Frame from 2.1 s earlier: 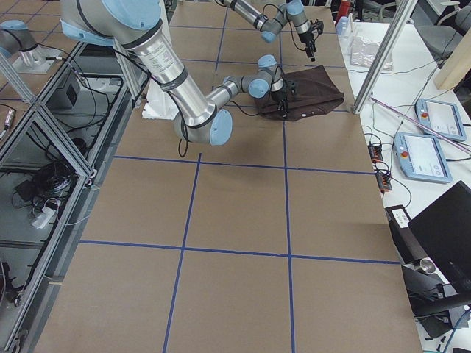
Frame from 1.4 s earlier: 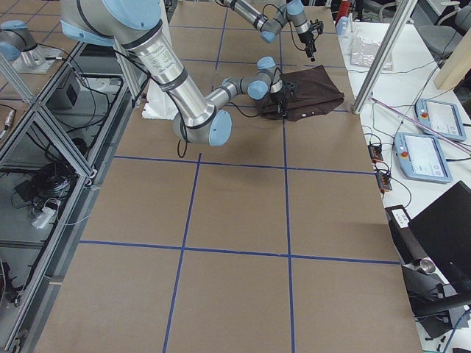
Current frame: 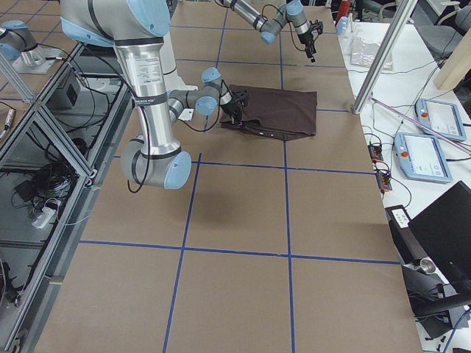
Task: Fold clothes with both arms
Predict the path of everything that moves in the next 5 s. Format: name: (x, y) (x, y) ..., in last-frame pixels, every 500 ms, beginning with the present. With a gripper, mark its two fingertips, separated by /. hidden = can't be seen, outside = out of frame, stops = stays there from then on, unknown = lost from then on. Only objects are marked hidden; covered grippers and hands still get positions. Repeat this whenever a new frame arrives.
robot's left gripper: (314, 55)/(313, 63) (314, 55)/(312, 63) (307, 60)/(306, 67) (280, 66)/(280, 70) (241, 77)/(244, 78) (228, 86)/(230, 86) (228, 90)/(230, 90) stops
robot's right gripper: (243, 126)/(243, 126) (242, 129)/(242, 130) (244, 127)/(244, 128) (241, 105)/(239, 117) (241, 95)/(236, 111) (241, 95)/(236, 111) (241, 95)/(236, 111) (241, 97)/(237, 113) (242, 101)/(237, 115) (235, 106)/(228, 118) (230, 117)/(224, 126)

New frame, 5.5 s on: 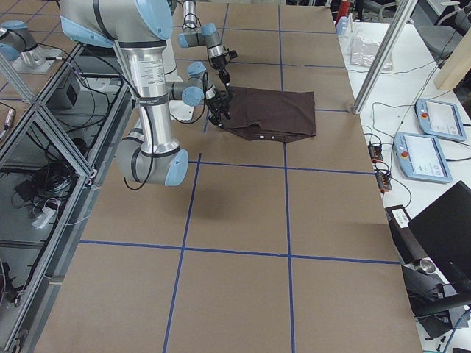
dark brown shirt: (269, 113) (269, 113) (269, 113) (270, 113) (267, 112) (257, 109) (247, 106) (250, 107) (257, 109) (261, 111) (261, 111)
robot's left gripper: (229, 91)/(229, 91) (229, 91)/(229, 91) (229, 91)/(229, 91) (229, 91)/(229, 91) (229, 90)/(229, 90) (225, 71)/(225, 71) (219, 58)/(219, 58) (246, 65)/(246, 65) (271, 76)/(271, 76) (279, 85)/(279, 85) (280, 84)/(281, 86)
robot's right gripper: (229, 120)/(223, 129) (228, 122)/(223, 130) (229, 123)/(224, 130) (228, 124)/(226, 127) (229, 122)/(229, 122) (224, 100)/(223, 101) (218, 92)/(218, 93) (244, 98)/(243, 98) (266, 110)/(265, 111) (275, 120)/(274, 121) (277, 121)/(275, 124)

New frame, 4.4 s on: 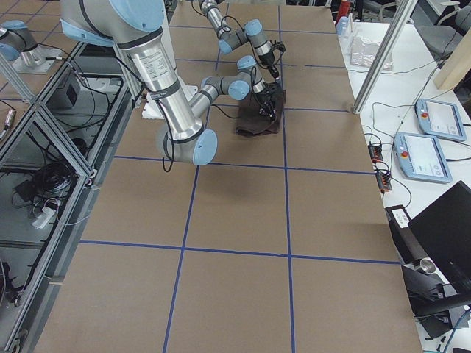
robot's left gripper: (278, 83)/(278, 83) (279, 86)/(280, 87) (282, 76)/(283, 81) (281, 73)/(282, 80) (281, 73)/(282, 79) (281, 73)/(282, 79) (280, 75)/(280, 80) (270, 85)/(272, 88) (273, 87)/(275, 88) (278, 85)/(282, 86) (284, 87)/(288, 89)
robot's right gripper: (274, 118)/(273, 119) (276, 124)/(275, 125) (276, 104)/(272, 113) (268, 100)/(266, 111) (270, 107)/(269, 117) (290, 114)/(289, 123) (307, 110)/(306, 121) (306, 104)/(305, 117) (305, 107)/(304, 119) stops

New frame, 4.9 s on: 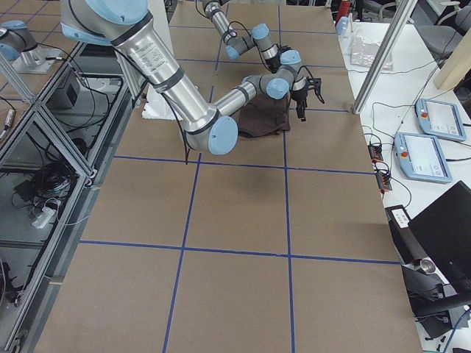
dark brown shirt: (264, 112) (264, 112) (264, 112) (267, 110) (272, 105) (274, 103) stops
robot's left gripper: (283, 87)/(287, 89) (282, 89)/(286, 91) (280, 90)/(284, 92) (284, 90)/(284, 90) (294, 83)/(294, 83) (298, 79)/(298, 79) (292, 75)/(294, 80) (285, 82)/(287, 89) (293, 79)/(295, 87) (301, 71)/(304, 79) (301, 53)/(301, 61)
robot's right gripper: (305, 109)/(303, 121) (305, 110)/(303, 122) (305, 111)/(303, 124) (305, 111)/(303, 124) (305, 111)/(303, 124) (305, 111)/(303, 124) (305, 111)/(303, 123) (305, 111)/(303, 123) (305, 111)/(303, 124) (304, 111)/(303, 124) (309, 117)/(309, 132)

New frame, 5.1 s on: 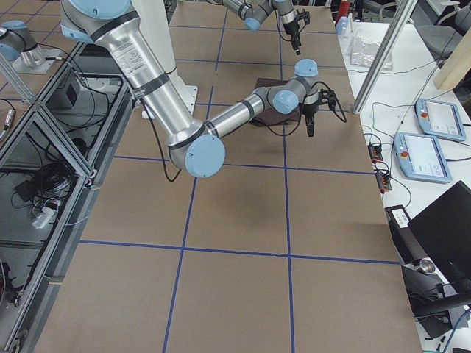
robot's left gripper: (299, 48)/(299, 56) (290, 14)/(286, 23) outside/(277, 7) outside outside/(256, 1) outside stops
robot's right gripper: (310, 121)/(311, 136) (310, 158)/(317, 176) (274, 206)/(277, 228) (253, 217)/(253, 241) (249, 218)/(247, 243) (250, 214)/(249, 239) (252, 211)/(252, 235) (249, 207)/(250, 231) (244, 214)/(244, 238) stops

